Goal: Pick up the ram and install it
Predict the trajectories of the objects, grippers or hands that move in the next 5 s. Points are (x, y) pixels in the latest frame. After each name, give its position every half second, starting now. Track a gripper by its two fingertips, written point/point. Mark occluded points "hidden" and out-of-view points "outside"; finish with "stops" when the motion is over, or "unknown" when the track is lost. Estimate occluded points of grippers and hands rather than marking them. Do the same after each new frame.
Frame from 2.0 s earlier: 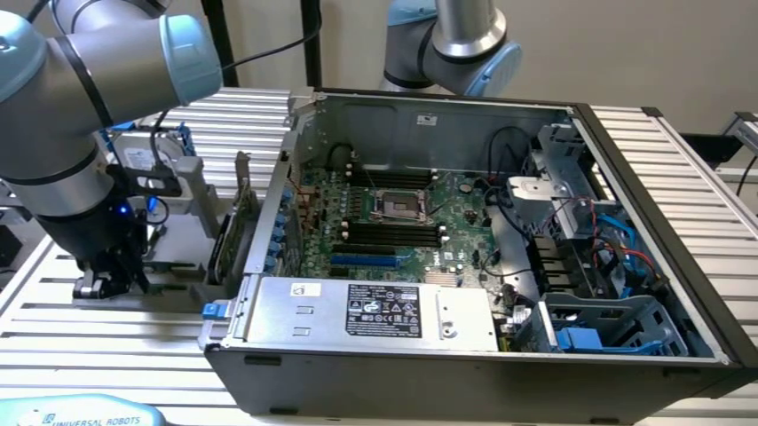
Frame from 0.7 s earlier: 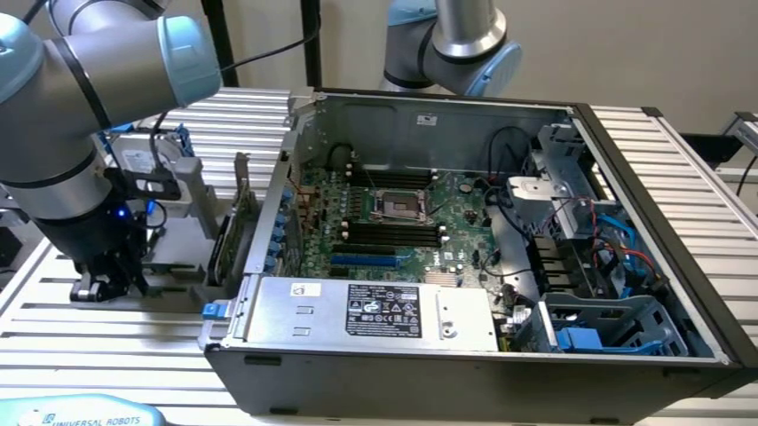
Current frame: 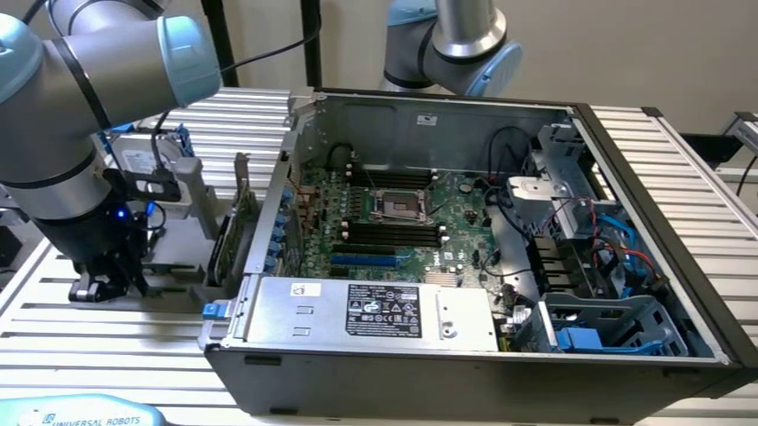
green RAM stick: (136, 288) (136, 288) (134, 285) (127, 279) (121, 272) (113, 263) (105, 252) (101, 239) (101, 226) (105, 212) (116, 197)
gripper: (137, 291)/(136, 293) (137, 291)/(136, 293) (136, 290)/(135, 292) (132, 284)/(131, 286) (125, 274)/(124, 276) (117, 263)/(116, 265) (110, 251)/(108, 253) (103, 239)/(102, 241) (102, 225)/(101, 227) (108, 210)/(107, 213) (121, 195)/(120, 197)

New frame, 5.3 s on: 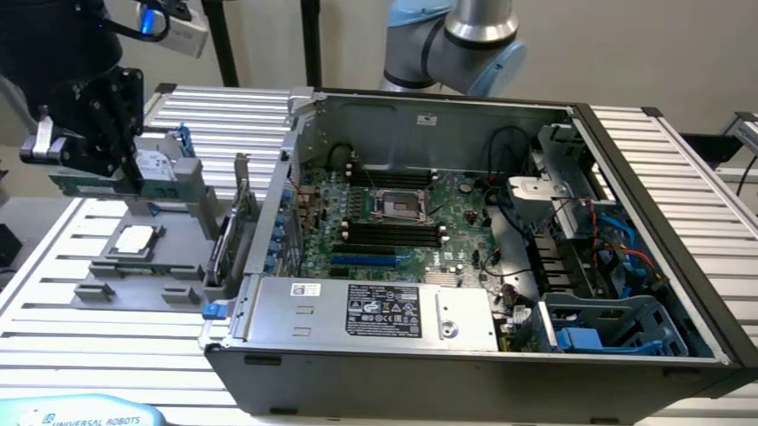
green RAM stick: (123, 188) (142, 176) (164, 167) (188, 162) (213, 156) (239, 157) (266, 159) (290, 159) (315, 160) (340, 161) (359, 162)
gripper: (131, 186)/(129, 188) (150, 173)/(148, 176) (171, 162)/(169, 164) (194, 154)/(193, 156) (220, 150)/(219, 152) (246, 150)/(245, 153) (273, 155)/(272, 157) (299, 156)/(299, 158) (322, 155)/(321, 157) (345, 157)/(344, 159) (366, 160)/(366, 162)

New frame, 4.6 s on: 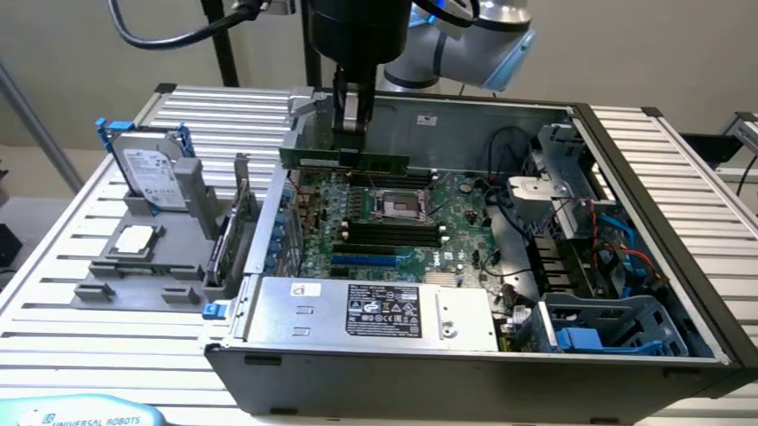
green RAM stick: (345, 161) (363, 162) (380, 162) (387, 158) (394, 157) (399, 156) stops
gripper: (349, 157)/(349, 159) (370, 160)/(370, 162) (384, 159)/(384, 161) (392, 155)/(392, 157) (399, 152)/(399, 153) (404, 154)/(404, 156) stops

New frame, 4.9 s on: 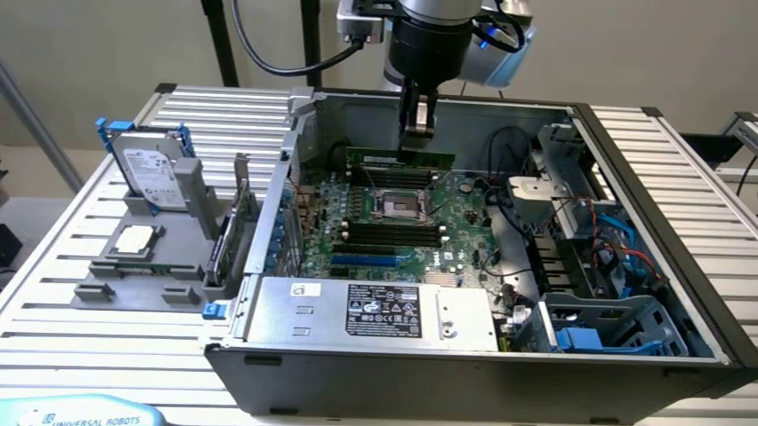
green RAM stick: (400, 159) (400, 168) (400, 178) (400, 185) (400, 191) (400, 196) (399, 202) (399, 208) (399, 214) (398, 219) (397, 223)
gripper: (404, 155)/(405, 157) (404, 169)/(404, 171) (404, 176)/(404, 177) (405, 182)/(405, 183) (405, 188)/(405, 190) (405, 196)/(405, 197) (404, 202)/(404, 204) (404, 207)/(404, 209) (403, 212)/(404, 214) (403, 217)/(403, 219) (402, 222)/(402, 224)

